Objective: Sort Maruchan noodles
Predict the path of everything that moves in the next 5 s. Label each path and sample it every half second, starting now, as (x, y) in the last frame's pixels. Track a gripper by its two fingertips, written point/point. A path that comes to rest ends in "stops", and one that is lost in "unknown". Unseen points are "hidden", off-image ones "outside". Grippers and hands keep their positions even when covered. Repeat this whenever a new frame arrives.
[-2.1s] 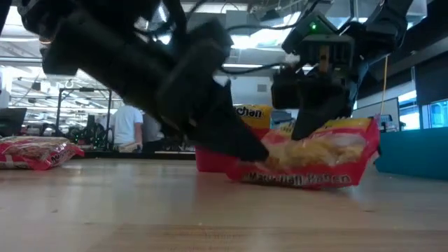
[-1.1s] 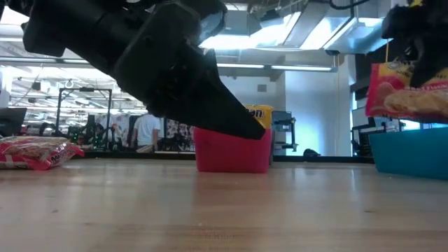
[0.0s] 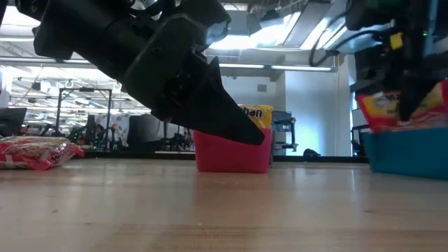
red Maruchan ramen packet: (406, 118) (392, 133) (387, 139) (386, 139) (390, 139) (407, 139) (414, 140) stops
red Maruchan ramen packet: (36, 153) (36, 153) (36, 153) (36, 153) (36, 153) (36, 153) (36, 153) (36, 153) (36, 153) (42, 154) (66, 159)
blue plastic bin: (419, 153) (407, 153) (402, 153) (400, 153) (403, 153) (414, 153) (423, 153) stops
robot's left gripper: (255, 138)/(263, 139) (255, 140)/(262, 141) (255, 142)/(262, 142) (258, 145)/(264, 145) (259, 146)/(265, 145) (259, 146)/(265, 145) (229, 111)/(231, 105) (145, 75)/(145, 61) (51, 98)/(65, 103) (21, 120)/(29, 133) (70, 146)/(67, 152)
robot's right gripper: (404, 120)/(396, 119) (388, 138)/(381, 136) (384, 139)/(373, 134) (384, 135)/(367, 129) (330, 122)/(322, 119) (365, 144)/(358, 138) (344, 94)/(338, 97) (372, 72)/(357, 80) (358, 87)/(344, 90) stops

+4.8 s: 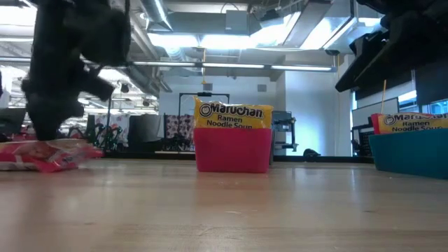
red Maruchan ramen packet: (46, 155) (95, 165) (198, 168) (248, 169) (250, 165) (276, 171) (300, 171) (216, 170) (152, 172) (144, 172) (159, 169)
robot's left gripper: (40, 138)/(44, 148) (103, 151)/(88, 153) (196, 155)/(185, 159) (227, 110)/(229, 106) (152, 169)/(154, 162) (127, 163)/(136, 164) (204, 91)/(211, 65) (186, 165)/(191, 161) (179, 84)/(180, 63) (148, 143)/(136, 136) (181, 106)/(176, 99)
robot's right gripper: (357, 85)/(342, 88) (372, 84)/(352, 90) (355, 60)/(338, 72) (321, 86)/(302, 105) (308, 139)/(300, 157) (362, 142)/(327, 172) (320, 75)/(307, 104) (316, 148)/(302, 157) (273, 79)/(271, 107) (275, 107)/(270, 151) (300, 103)/(287, 159)

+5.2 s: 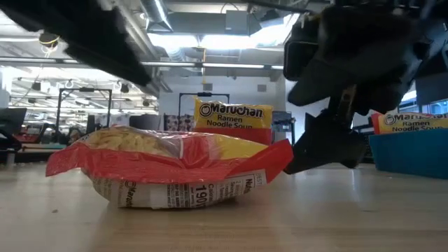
red Maruchan ramen packet: (171, 167) (174, 147) (188, 146) (203, 144) (223, 145) (241, 155) (274, 143) (347, 98) (410, 67) (433, 94) (438, 125)
robot's left gripper: (150, 81)/(137, 62) (127, 184)/(108, 199) (145, 192)/(131, 207) (154, 189)/(143, 202) (169, 181)/(166, 190) (183, 176)/(183, 182) (109, 173)/(63, 177) (97, 167)/(41, 171) (122, 165)/(86, 167) (134, 165)/(106, 166) (134, 165)/(105, 166)
robot's right gripper: (291, 104)/(286, 161) (249, 123)/(264, 175) (260, 88)/(270, 152) (234, 85)/(253, 145) (213, 112)/(238, 158) (207, 131)/(226, 170) (217, 131)/(224, 151) (332, 31)/(323, 50) (411, 64)/(401, 69) (433, 91)/(421, 90) (434, 125)/(419, 122)

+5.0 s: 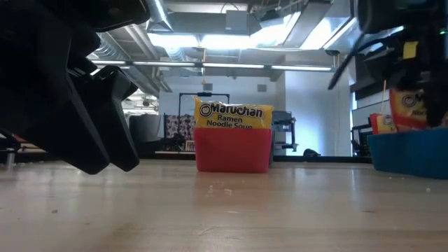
red Maruchan ramen packet: (412, 140) (394, 140) stops
red Maruchan ramen packet: (438, 125) (423, 134) (420, 139) stops
crumpled red Maruchan ramen packet: hidden hidden hidden hidden hidden hidden hidden (36, 149) (60, 149) (113, 149) (225, 150)
blue plastic bin: (421, 153) (410, 153) stops
robot's left gripper: (134, 165)/(105, 166) (133, 165)/(102, 167) (133, 172)/(100, 173) (141, 167)/(110, 168) (154, 161)/(128, 159) (77, 96)/(47, 66) outside outside (28, 98)/(10, 86) (99, 136)/(89, 128) (222, 118)/(227, 103)
robot's right gripper: (434, 125)/(419, 122) (414, 140)/(400, 137) (414, 129)/(390, 123) (403, 130)/(383, 120) (423, 105)/(404, 101) (364, 49)/(339, 63) (385, 41)/(339, 60) (348, 54)/(320, 66) (347, 53)/(320, 66) (359, 47)/(326, 66) (344, 43)/(321, 73)

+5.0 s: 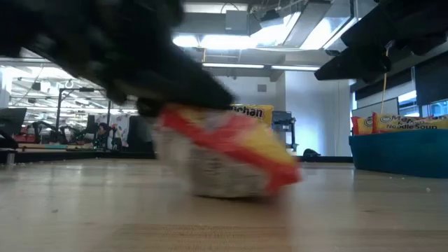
crumpled red Maruchan ramen packet: (225, 150) (251, 149) (277, 152) (277, 152) (273, 152) (282, 156) (283, 155) (287, 150) (297, 144) (352, 109) (413, 67)
robot's left gripper: (222, 118)/(227, 103) (217, 70)/(214, 58) (199, 149)/(197, 154) (209, 89)/(206, 75) (217, 155)/(218, 154) (228, 147)/(231, 142) (227, 169)/(229, 170) (245, 165)/(251, 163) (242, 151)/(246, 147) (219, 117)/(216, 108) (222, 116)/(219, 106)
robot's right gripper: (344, 43)/(321, 73) (362, 38)/(345, 99) (328, 107)/(337, 172) (329, 124)/(338, 181) (320, 110)/(329, 170) (292, 115)/(309, 167) (257, 125)/(279, 177) (247, 125)/(264, 170) (259, 132)/(264, 159) (322, 83)/(316, 100) (405, 57)/(394, 68)

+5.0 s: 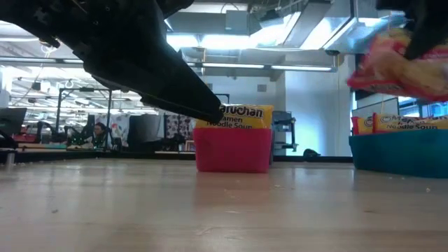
crumpled red Maruchan ramen packet: (413, 67) (436, 99) (441, 128) (435, 137) (434, 137) (430, 137) (426, 138) stops
robot's left gripper: (222, 116)/(219, 106) (229, 117)/(230, 107) (233, 113)/(235, 103) (232, 115)/(234, 106) (231, 116)/(231, 105) (231, 117)/(230, 106) (231, 103)/(234, 84) outside outside outside outside
robot's right gripper: (405, 57)/(394, 68) (428, 97)/(414, 97) (445, 135)/(429, 132) (436, 144)/(423, 141) (437, 140)/(413, 134) (422, 116)/(406, 108) (408, 109)/(397, 100) (364, 67)/(353, 68) (363, 38)/(342, 50) stops

